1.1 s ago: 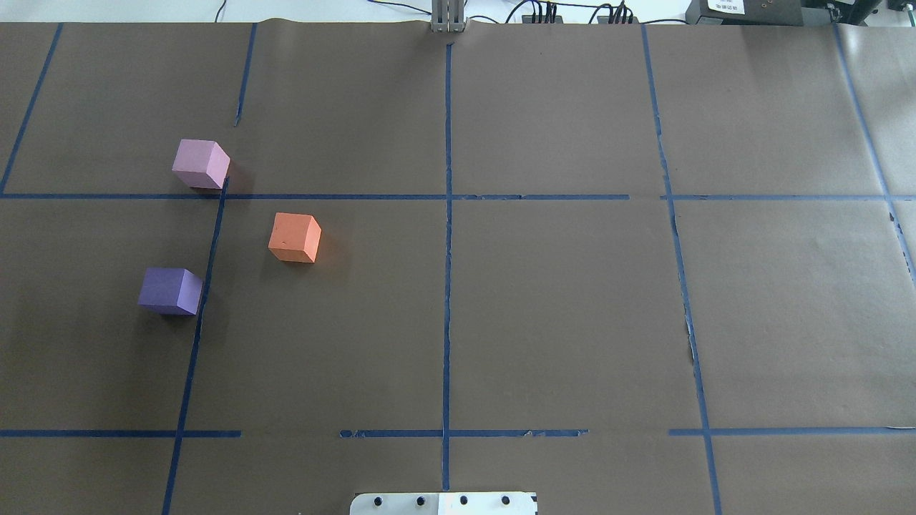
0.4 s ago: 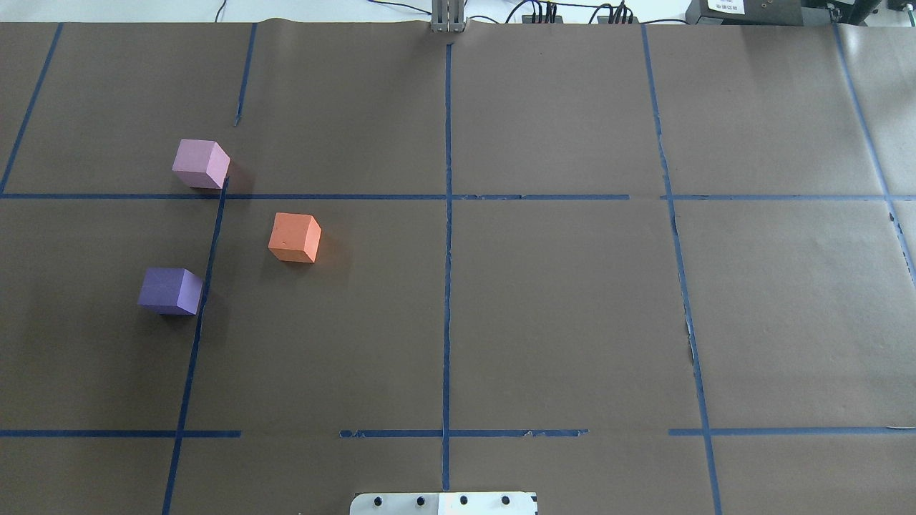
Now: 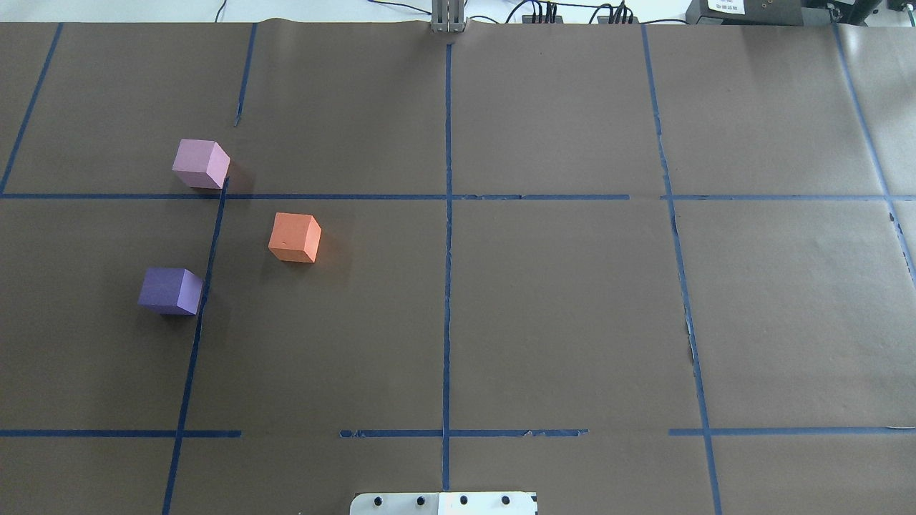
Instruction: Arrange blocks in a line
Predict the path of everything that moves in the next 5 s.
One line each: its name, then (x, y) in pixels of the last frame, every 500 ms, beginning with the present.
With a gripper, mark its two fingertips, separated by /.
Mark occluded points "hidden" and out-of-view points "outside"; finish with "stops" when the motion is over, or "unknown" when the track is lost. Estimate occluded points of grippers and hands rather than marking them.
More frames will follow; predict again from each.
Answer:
orange cube: (295, 237) (295, 237) (295, 237) (295, 237) (294, 237) (294, 237) (219, 212) (165, 212) (168, 217) (176, 221) (182, 226)
black robot gripper: outside (73, 129)/(134, 132) (223, 172)/(283, 173) (264, 205)/(322, 204) (267, 220)/(321, 221) (268, 232)/(318, 235) (191, 208)/(244, 213) (137, 207)/(191, 214) (139, 211)/(193, 219) (138, 203)/(192, 208) (126, 185)/(182, 186)

